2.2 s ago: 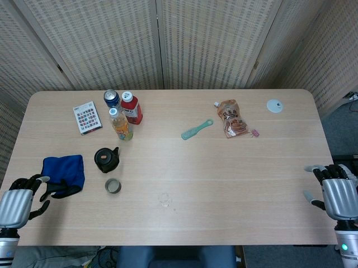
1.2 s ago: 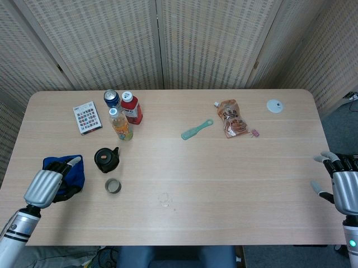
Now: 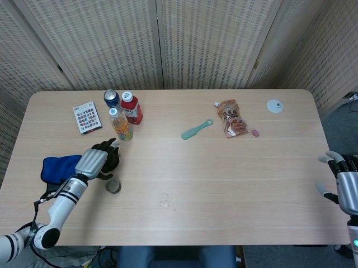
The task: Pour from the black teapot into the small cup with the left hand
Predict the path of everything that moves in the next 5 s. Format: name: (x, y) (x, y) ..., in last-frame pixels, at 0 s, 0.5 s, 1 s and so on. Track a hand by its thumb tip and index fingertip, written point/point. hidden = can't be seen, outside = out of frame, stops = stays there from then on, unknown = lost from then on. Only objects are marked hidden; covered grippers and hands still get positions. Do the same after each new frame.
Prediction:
black teapot: (107, 160) (107, 160) (105, 156) (103, 151) (101, 148) (101, 148) (101, 148) (101, 148) (101, 148) (102, 149) (101, 151)
left robot hand: (112, 175)/(119, 142) (112, 173)/(119, 140) (104, 169)/(110, 137) (93, 163)/(97, 131) (89, 163)/(93, 134) (95, 170)/(102, 148) (97, 173)/(102, 154) (94, 172)/(99, 155) (94, 172)/(98, 155) (95, 174)/(99, 157) (94, 176)/(97, 160)
right robot hand: (316, 183)/(318, 159) (318, 183)/(320, 159) (317, 182)/(319, 158) (316, 182)/(318, 159) (317, 180)/(320, 156) (320, 176)/(323, 151) (322, 175)/(325, 150) (324, 176)/(327, 150) (325, 177)/(329, 151) stops

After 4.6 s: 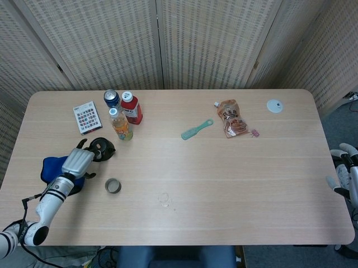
black teapot: (102, 150) (101, 152) (100, 154) (99, 155) (98, 157) (95, 159) (90, 160) (83, 158) (83, 160) (87, 165) (87, 171)
left robot hand: (96, 174)/(100, 157) (94, 176)/(97, 160) (93, 177)/(95, 162) (92, 179)/(94, 163) (102, 177)/(94, 158) (104, 167)/(91, 155) (102, 157)/(86, 153) (94, 150)/(78, 151) (91, 150)/(77, 153) (95, 157)/(82, 159) (95, 164)/(83, 165)
right robot hand: (327, 177)/(330, 152) (326, 178)/(329, 152) (326, 178)/(329, 152) (325, 178)/(328, 152) (325, 177)/(330, 152) (326, 176)/(331, 152) (327, 175)/(332, 150) (332, 170)/(337, 144) (338, 168)/(343, 141) (334, 169)/(340, 142) (331, 169)/(337, 144)

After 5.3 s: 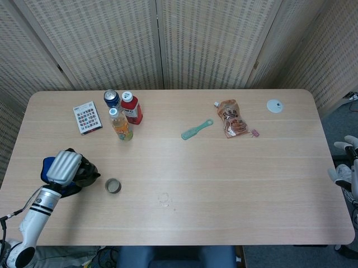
black teapot: (84, 173) (84, 175) (91, 175) (93, 176) (94, 176) (93, 175) (91, 174) (88, 173) (87, 173) (89, 173) (93, 175)
left robot hand: (94, 167)/(82, 168) (96, 171)/(83, 170) (103, 175)/(91, 171) (107, 176)/(95, 173) (110, 177)/(97, 174) (110, 179)/(97, 174) (108, 178)/(95, 173) (107, 179)/(94, 173) (106, 179)/(94, 173) (107, 178)/(94, 173) (109, 177)/(96, 173)
right robot hand: (329, 170)/(334, 144) (328, 170)/(333, 145) (330, 171)/(336, 146) (332, 171)/(338, 146) stops

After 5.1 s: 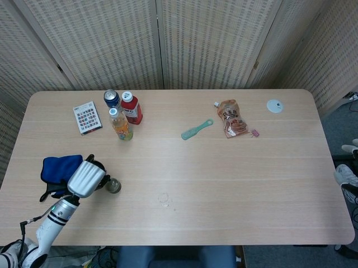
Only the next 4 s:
black teapot: (93, 175) (99, 171) (99, 163) (98, 158) (100, 158) (101, 160) stops
left robot hand: (109, 176)/(97, 173) (107, 164)/(94, 164) (106, 154)/(91, 156) (106, 148)/(90, 152) (109, 147)/(94, 151) (113, 151)/(98, 154) (115, 155)/(100, 155) (113, 156)/(101, 151) (104, 153)/(94, 142)

